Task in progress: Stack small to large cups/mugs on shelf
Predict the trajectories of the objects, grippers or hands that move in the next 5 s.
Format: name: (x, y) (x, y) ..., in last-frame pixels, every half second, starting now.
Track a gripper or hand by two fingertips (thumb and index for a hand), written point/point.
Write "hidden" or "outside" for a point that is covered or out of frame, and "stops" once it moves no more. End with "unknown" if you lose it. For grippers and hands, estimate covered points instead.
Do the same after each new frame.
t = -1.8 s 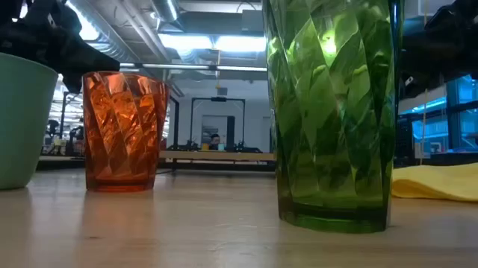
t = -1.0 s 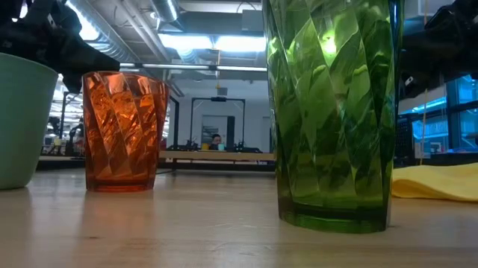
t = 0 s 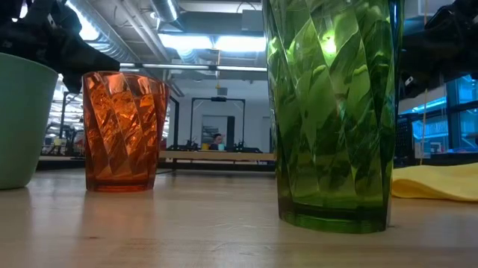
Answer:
human hand: outside outside outside (382, 123)/(393, 136) (388, 78)/(401, 92) outside outside outside outside outside outside
robot's right gripper: (390, 43)/(381, 54) (389, 43)/(381, 54) (390, 43)/(381, 54) (390, 43)/(381, 54) (390, 43)/(381, 54) (390, 43)/(381, 54) (390, 43)/(381, 54) (390, 43)/(381, 54) (390, 43)/(381, 54) outside/(391, 1) outside

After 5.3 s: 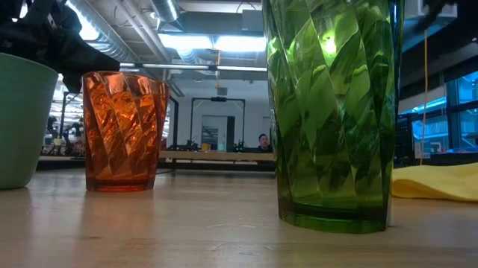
robot's right gripper: outside outside outside outside outside outside outside outside/(297, 15) outside/(316, 8) (319, 10)/(325, 27) (315, 34)/(322, 48)

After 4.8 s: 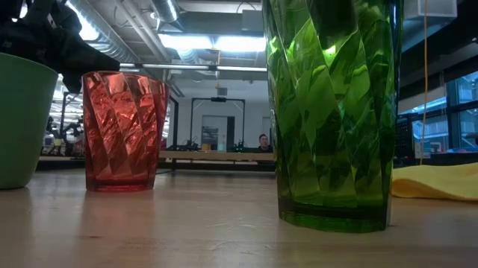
translucent green faceted tumbler: (334, 104) (325, 101) (309, 93) (288, 83) (273, 73) (287, 63) (321, 65) (316, 90) (309, 106) stops
robot's right gripper: (316, 27)/(323, 43) (311, 40)/(316, 48) (309, 28)/(309, 28) (288, 31)/(288, 31) (291, 56)/(292, 56) (294, 21)/(294, 21) (343, 43)/(344, 43) (328, 63)/(329, 63) (320, 80)/(320, 80) stops

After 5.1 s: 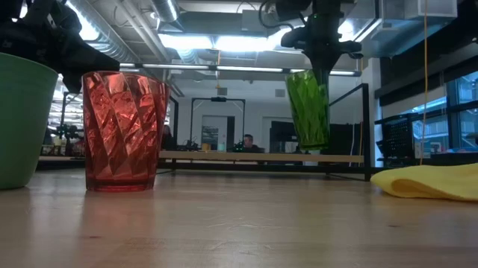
robot's right gripper: (319, 83)/(320, 83) (318, 87)/(319, 87) (315, 86)/(323, 87) (308, 78)/(319, 79) (244, 8)/(253, 22) outside/(203, 6) outside outside/(161, 15) (131, 11)/(158, 37) outside outside

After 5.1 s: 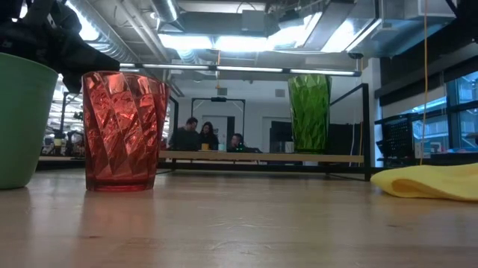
opaque pale green cup: (12, 120) (12, 120) (12, 120) (12, 120) (12, 120) (12, 120) (12, 120) (12, 120) (11, 119) (48, 70) (150, 20)
translucent red faceted tumbler: (123, 130) (123, 130) (123, 130) (123, 130) (123, 130) (123, 130) (123, 130) (123, 130) (123, 130) (123, 130) (140, 130)
robot's left gripper: (120, 69)/(119, 67) (122, 55)/(122, 53) (118, 1)/outside outside outside (55, 56)/(53, 53) (19, 48)/(9, 40) (33, 78)/(17, 68) (40, 102)/(26, 98) (66, 79)/(66, 79) (161, 2)/(161, 2)

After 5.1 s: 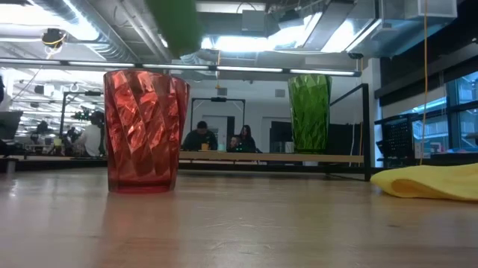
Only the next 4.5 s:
opaque pale green cup: (173, 10) (233, 61) (255, 101) (260, 119) (265, 120) (268, 121) (267, 122) stops
robot's left gripper: (177, 0)/(177, 0) (239, 53)/(239, 53) (250, 101)/(250, 101) (258, 106)/(258, 106) (258, 109)/(259, 109) (262, 108)/(263, 106) (260, 108)/(261, 107) (260, 100)/(262, 98) (253, 98)/(255, 97) (241, 107)/(242, 106)

